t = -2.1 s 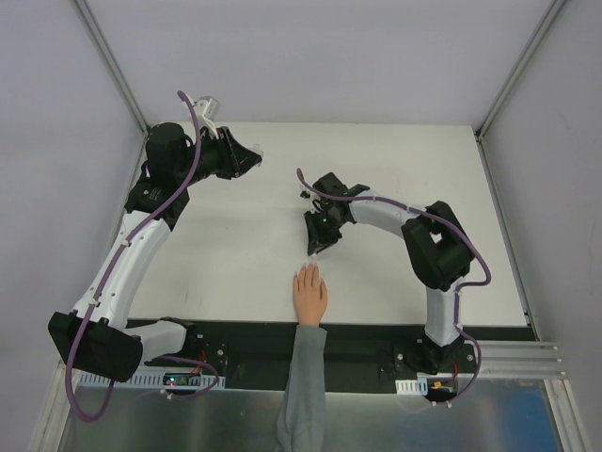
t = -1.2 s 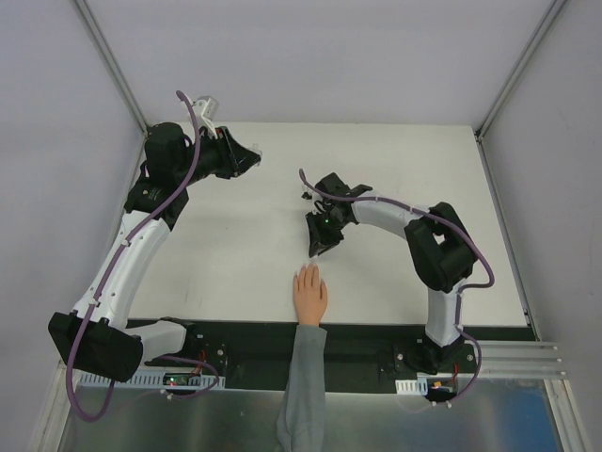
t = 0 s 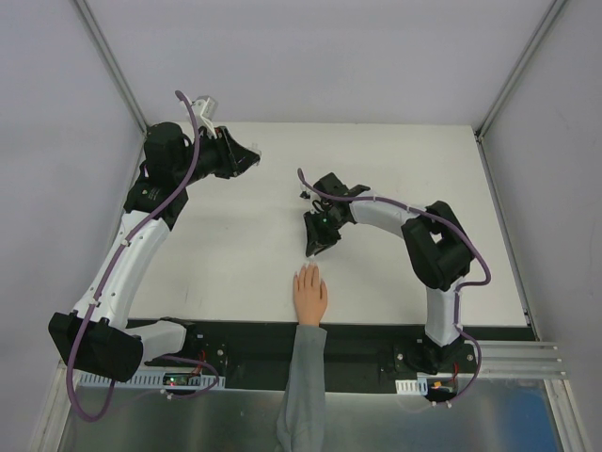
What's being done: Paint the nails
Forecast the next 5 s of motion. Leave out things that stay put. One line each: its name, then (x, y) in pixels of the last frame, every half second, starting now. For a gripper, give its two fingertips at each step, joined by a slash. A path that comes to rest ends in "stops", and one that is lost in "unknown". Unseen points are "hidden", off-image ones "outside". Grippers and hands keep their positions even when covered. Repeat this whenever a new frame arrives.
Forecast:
clear nail polish bottle: (255, 155) (254, 154) (253, 154) (253, 154) (253, 154) (253, 154) (253, 154) (253, 154) (253, 154) (251, 157) (256, 182)
white brush cap: (312, 254) (313, 253) (315, 251) (315, 250) (313, 252) (313, 253) (313, 251) (314, 250) (312, 252) (314, 247) (317, 227)
robot's left gripper: (254, 154)/(258, 155) (253, 154)/(258, 154) (252, 154)/(257, 154) (252, 154)/(257, 154) (252, 154)/(257, 154) (252, 154)/(257, 154) (252, 154)/(257, 154) (252, 154)/(257, 154) (252, 154)/(257, 154) (250, 154)/(255, 154) (251, 173)/(255, 174)
robot's right gripper: (309, 254)/(312, 254) (310, 253)/(313, 253) (312, 251)/(315, 251) (311, 250)/(314, 249) (310, 252)/(313, 251) (310, 252)/(313, 252) (310, 251)/(313, 250) (310, 248)/(313, 248) (309, 252)/(312, 251) (312, 251)/(315, 250) (312, 224)/(315, 223)

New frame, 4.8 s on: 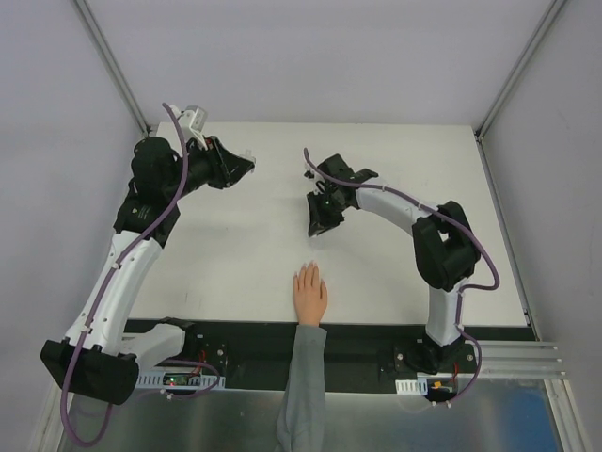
clear nail polish bottle: (248, 162) (270, 216) (273, 231) (276, 246) (277, 252) (277, 252) (277, 252) (277, 252) (277, 253) (277, 258) (277, 259)
white brush cap: (315, 234) (321, 214) (312, 223) (304, 232) (296, 237) (289, 237) (286, 238) (285, 239) (283, 245) (281, 253) hidden
robot's left gripper: (249, 161)/(253, 162) (271, 216)/(275, 218) (281, 244)/(282, 249) (282, 251)/(282, 257) stops
robot's right gripper: (312, 234)/(315, 234) (318, 214)/(322, 213) (336, 226)/(339, 225) (306, 227)/(308, 224) (292, 232)/(294, 229) (287, 233)/(290, 230) (284, 233)/(287, 230) (283, 235)/(286, 232) (282, 240)/(285, 237) (279, 251)/(282, 248) (277, 252)/(296, 234)

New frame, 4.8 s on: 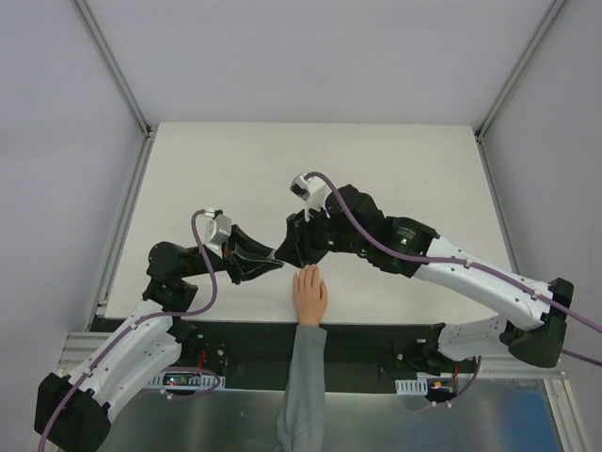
clear nail polish bottle: (277, 258) (277, 260) (278, 262) (278, 265) (277, 267) (276, 265) (276, 249) (271, 244) (269, 239) (265, 232) (261, 230)
white brush cap: hidden hidden (285, 254) hidden hidden hidden (279, 234) (273, 229) (269, 224) (267, 219) (264, 217)
robot's left gripper: (282, 255)/(282, 261) (281, 256)/(281, 262) (283, 262)/(282, 269) (283, 262)/(282, 269) (281, 262)/(281, 268) (282, 261)/(283, 267) (280, 246)/(281, 251) (275, 240)/(274, 245) (274, 236)/(273, 241) (269, 221)/(271, 227) (265, 228)/(267, 233)
robot's right gripper: (276, 254)/(285, 246) (289, 249)/(302, 224) (286, 259)/(291, 242) (285, 260)/(286, 254) (282, 259)/(284, 256) (265, 257)/(288, 247) (286, 249)/(292, 223) (272, 230)/(270, 215) (266, 226)/(266, 223) (264, 215)/(267, 213) (262, 230)/(284, 208)

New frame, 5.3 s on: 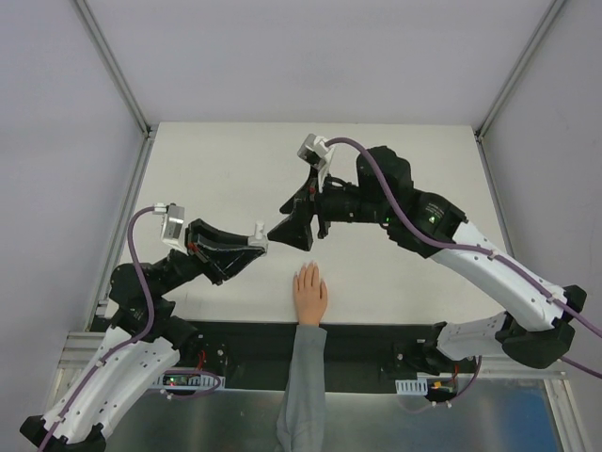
clear nail polish bottle: (258, 244) (255, 249) (255, 243) (258, 232) (256, 244) (256, 254) (256, 255) (252, 235) (251, 255) (252, 260) (252, 248)
white brush cap: (259, 229) (256, 232) (253, 232) hidden (258, 231) (256, 239) (255, 238) (253, 223) (251, 242) (248, 244) hidden
robot's left gripper: (262, 240)/(263, 246) (260, 246)/(260, 252) (261, 241)/(262, 247) (264, 226)/(267, 230) (263, 246)/(265, 252) (263, 257)/(263, 263) (262, 250)/(263, 257) (260, 229)/(263, 234) (257, 252)/(258, 258) (258, 258)/(258, 264) (249, 238)/(252, 243)
robot's right gripper: (268, 235)/(280, 211) (251, 241)/(251, 227) (249, 236)/(249, 234) (258, 218)/(263, 216) (258, 251)/(273, 221) (255, 252)/(253, 233) (251, 243)/(251, 242) (249, 230)/(259, 222) (253, 253)/(259, 227) (244, 252)/(242, 242) (240, 229)/(242, 227)

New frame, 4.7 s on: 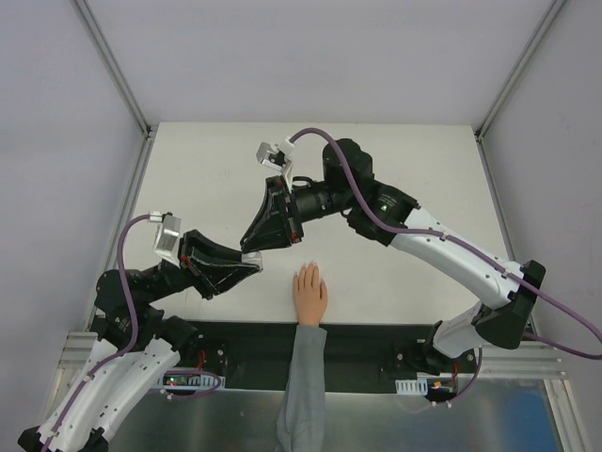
clear nail polish bottle: (252, 260) (251, 242) (245, 248) (249, 259) (252, 254) (260, 236) (261, 236) (260, 259) (263, 247) (266, 233) (265, 242)
white brush cap: (247, 244) hidden (242, 234) (245, 243) (246, 238) hidden (257, 233) (257, 245) hidden hidden hidden
robot's left gripper: (257, 257)/(258, 263) (255, 236)/(258, 241) (250, 243)/(252, 248) (255, 254)/(256, 261) (258, 253)/(258, 259) (263, 223)/(266, 228) (265, 224)/(268, 229) (265, 255)/(265, 262) (268, 257)/(267, 263) (270, 228)/(272, 234) (272, 230)/(273, 235)
robot's right gripper: (242, 248)/(241, 244) (248, 227)/(251, 225) (254, 235)/(265, 214) (247, 250)/(243, 234) (241, 246)/(240, 242) (255, 213)/(258, 211) (256, 233)/(274, 207) (262, 258)/(258, 232) (252, 249)/(250, 244) (256, 221)/(262, 217) (262, 229)/(274, 211)

